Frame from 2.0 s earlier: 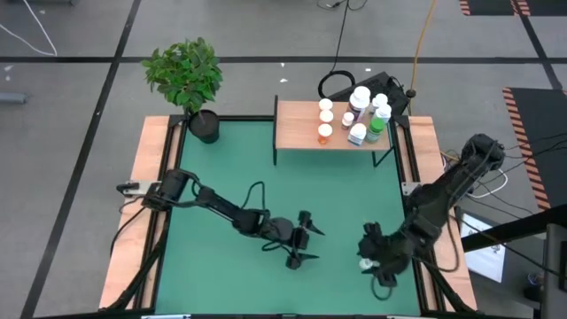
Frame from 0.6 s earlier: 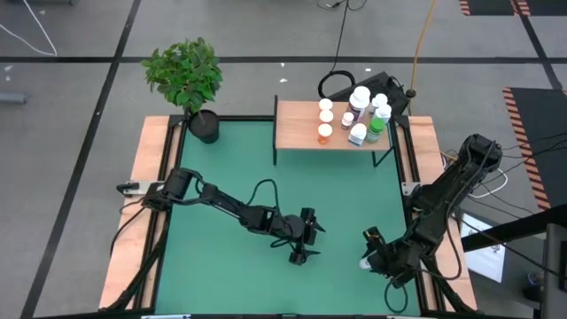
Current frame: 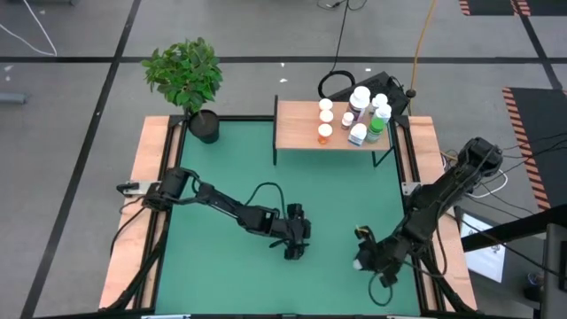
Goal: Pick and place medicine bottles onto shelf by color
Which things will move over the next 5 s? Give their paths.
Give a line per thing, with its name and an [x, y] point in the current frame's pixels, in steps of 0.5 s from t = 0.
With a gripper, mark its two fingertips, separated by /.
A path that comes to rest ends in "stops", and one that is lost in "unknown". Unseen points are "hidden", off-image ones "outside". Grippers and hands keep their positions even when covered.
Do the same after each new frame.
small pink bottle with white cap: [359, 264] [336, 229] [304, 137] hidden hidden hidden [303, 120] stops
robot's left gripper: [311, 223]/[310, 244] [297, 217]/[300, 237] [298, 220]/[301, 239] [298, 220]/[300, 240] [298, 220]/[300, 240] [297, 220]/[300, 240] [287, 206]/[294, 225] [264, 193]/[267, 200] [239, 185]/[240, 191] [230, 179]/[232, 184] [227, 174]/[229, 179]
robot's right gripper: [360, 271]/[356, 263] [334, 235]/[332, 226] [300, 144]/[302, 135] [296, 116]/[299, 109] [299, 118]/[302, 111] [296, 119]/[300, 109] [302, 134]/[304, 121] [318, 201]/[318, 196] [333, 212]/[333, 212] [347, 204]/[347, 204] [350, 198]/[350, 198]

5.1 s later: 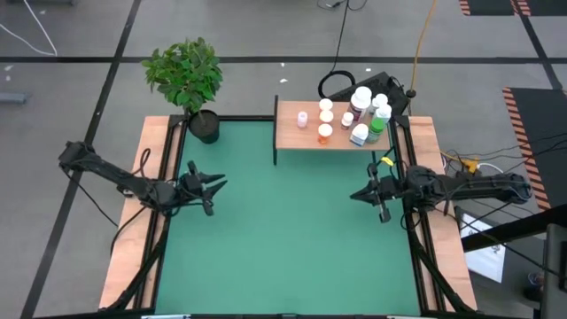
robot's left gripper: [226, 175]/[228, 180] [229, 178]/[230, 184] [224, 173]/[225, 179] [224, 179]/[224, 184] [222, 176]/[223, 182] [223, 177]/[224, 182] [223, 180]/[223, 186] [222, 185]/[221, 191] [226, 190]/[225, 196] stops

